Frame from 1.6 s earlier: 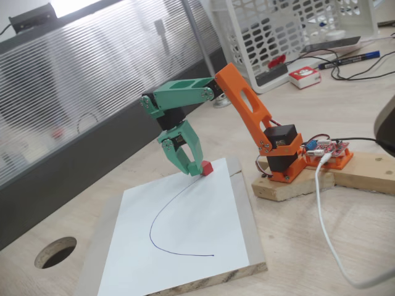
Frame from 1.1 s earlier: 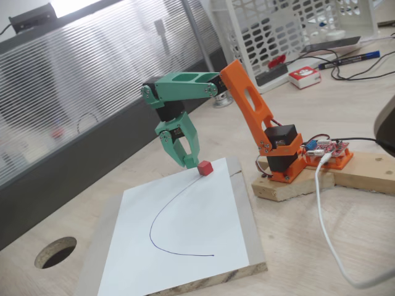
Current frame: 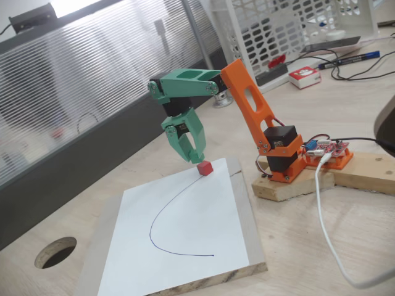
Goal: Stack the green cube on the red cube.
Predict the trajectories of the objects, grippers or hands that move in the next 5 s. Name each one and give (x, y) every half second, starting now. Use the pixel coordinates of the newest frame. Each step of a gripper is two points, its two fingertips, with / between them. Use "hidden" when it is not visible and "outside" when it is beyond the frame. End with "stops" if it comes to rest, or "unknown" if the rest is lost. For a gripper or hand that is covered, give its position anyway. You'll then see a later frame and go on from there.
green cube: (196, 157) (199, 155) (201, 154) (202, 153) (201, 153) (205, 157) (204, 158) (201, 158) stops

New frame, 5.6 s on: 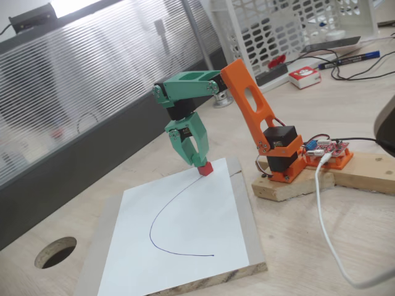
green robot gripper: (191, 165)/(203, 162) (191, 165)/(203, 162) (191, 165)/(203, 162) (191, 165)/(203, 161) (191, 166)/(204, 161) (191, 166)/(204, 161) (187, 162)/(200, 158) (181, 157)/(194, 153) (184, 150)/(197, 145) (187, 144)/(199, 140) (189, 142)/(198, 139)

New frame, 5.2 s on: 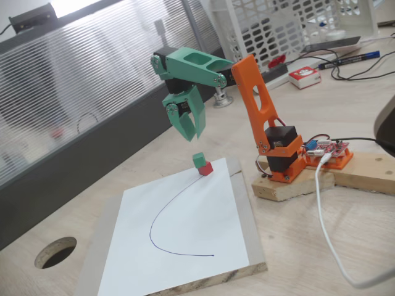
green robot gripper: (190, 141)/(198, 139) (194, 138)/(198, 137) (208, 138)/(211, 138) (213, 149)/(216, 149) (229, 161)/(232, 161) (240, 160)/(243, 160) stops

